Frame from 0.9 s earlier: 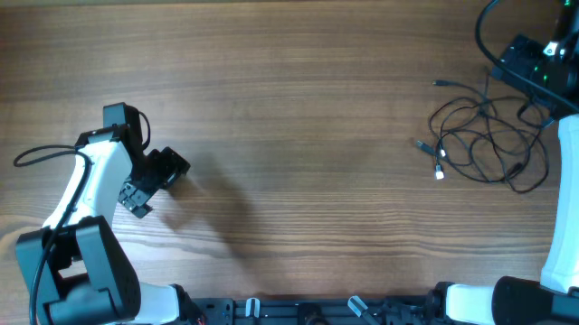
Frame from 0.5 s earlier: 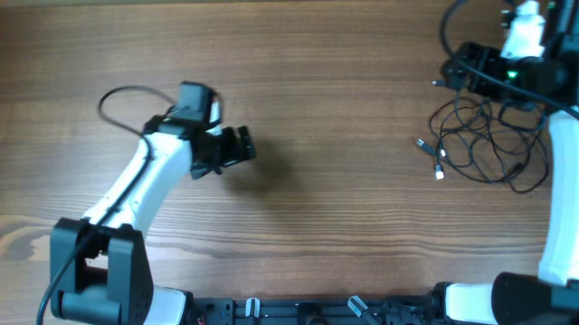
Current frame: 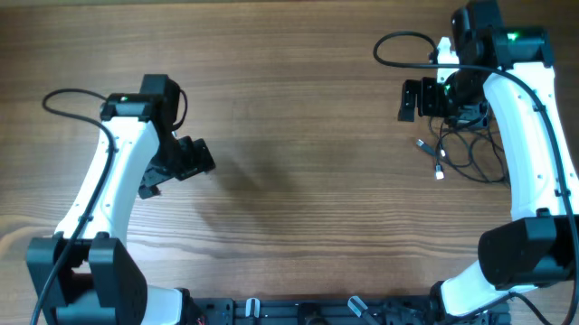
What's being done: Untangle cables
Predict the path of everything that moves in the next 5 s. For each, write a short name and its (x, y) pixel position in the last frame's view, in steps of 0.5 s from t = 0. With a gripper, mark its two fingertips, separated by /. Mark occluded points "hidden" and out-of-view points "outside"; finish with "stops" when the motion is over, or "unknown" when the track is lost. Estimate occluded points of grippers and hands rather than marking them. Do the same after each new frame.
robot's left gripper: (162, 192)/(206, 174) (146, 201)/(191, 182) (143, 207)/(188, 188) (143, 207)/(189, 189) (143, 207)/(189, 189) (144, 207)/(189, 189) (144, 207)/(189, 189) (147, 199)/(190, 186) (153, 160)/(200, 164) (166, 170)/(213, 176) (177, 170)/(223, 179)
robot's right gripper: (400, 117)/(448, 123) (417, 145)/(468, 147) (426, 157)/(480, 158) (436, 157)/(495, 154) (428, 161)/(484, 151) (408, 169)/(457, 163) stops

